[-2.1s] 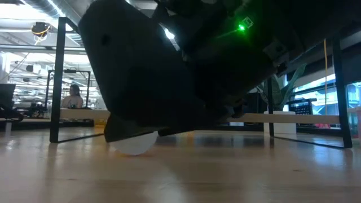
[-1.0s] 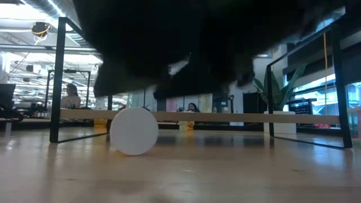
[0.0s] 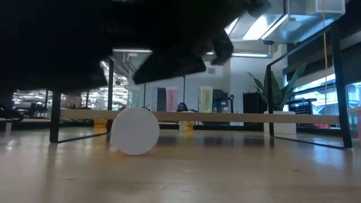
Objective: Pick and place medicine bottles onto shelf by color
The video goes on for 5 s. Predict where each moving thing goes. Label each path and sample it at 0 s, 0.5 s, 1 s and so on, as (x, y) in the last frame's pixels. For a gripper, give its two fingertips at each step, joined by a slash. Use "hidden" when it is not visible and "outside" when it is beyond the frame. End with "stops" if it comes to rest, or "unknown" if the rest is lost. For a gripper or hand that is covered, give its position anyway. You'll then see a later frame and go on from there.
orange pill bottle with white cap: (134, 132) (134, 132) (134, 132) (134, 132) (134, 132) hidden hidden hidden hidden hidden (100, 16)
robot's right gripper: (73, 78)/(138, 72) (85, 99)/(149, 91) (96, 123)/(157, 109) (100, 132)/(160, 115) (102, 132)/(159, 115) (108, 130)/(156, 116) (111, 130)/(154, 117) (111, 131)/(153, 119) (116, 130)/(151, 119) (100, 96)/(141, 95) outside/(120, 1)

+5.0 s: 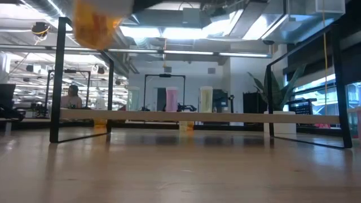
orange pill bottle with white cap: (100, 16) (148, 0) (203, 1) (231, 13) (242, 34) (252, 54) (252, 69) (251, 84) (250, 99) stops
robot's right gripper: outside outside outside outside/(224, 7) (267, 2)/(272, 14) (252, 35)/(256, 45) (257, 69)/(258, 77) (252, 83)/(253, 90) (251, 84)/(253, 91) (249, 87)/(252, 93) (248, 85)/(252, 91)

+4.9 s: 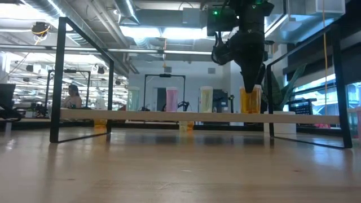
robot's right gripper: (249, 87)/(252, 93) (240, 63)/(244, 71) (229, 16)/(233, 27) outside outside outside stops

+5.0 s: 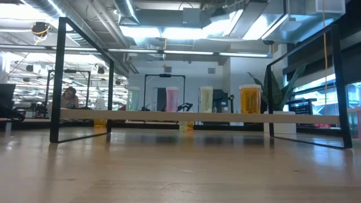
yellow pill bottle: hidden hidden hidden hidden hidden (204, 82) (206, 91) (205, 92) stops
robot's left gripper: outside outside outside outside (203, 10)/(197, 6) (214, 58)/(210, 57) (208, 84)/(204, 85) stops

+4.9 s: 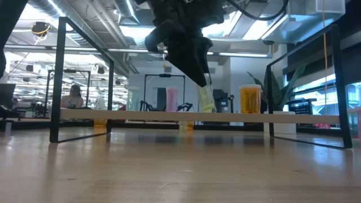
robot's left gripper: (209, 84)/(204, 85) (210, 84)/(204, 86) (210, 80)/(204, 82) (197, 33)/(189, 30) outside outside outside outside stops
robot's right gripper: outside outside outside outside outside outside outside outside outside/(360, 46) outside outside

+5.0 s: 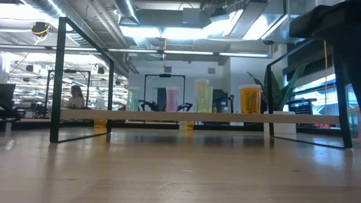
pink pill bottle: hidden hidden (244, 12) (217, 33) (182, 58) (165, 82) (169, 90) (170, 96) stops
robot's right gripper: outside outside outside (179, 9)/(183, 18) (161, 33)/(165, 39) (166, 75)/(170, 77) (167, 84)/(171, 85) (167, 87)/(172, 88) (165, 86)/(171, 89) (163, 84)/(171, 88) (169, 67)/(177, 73)

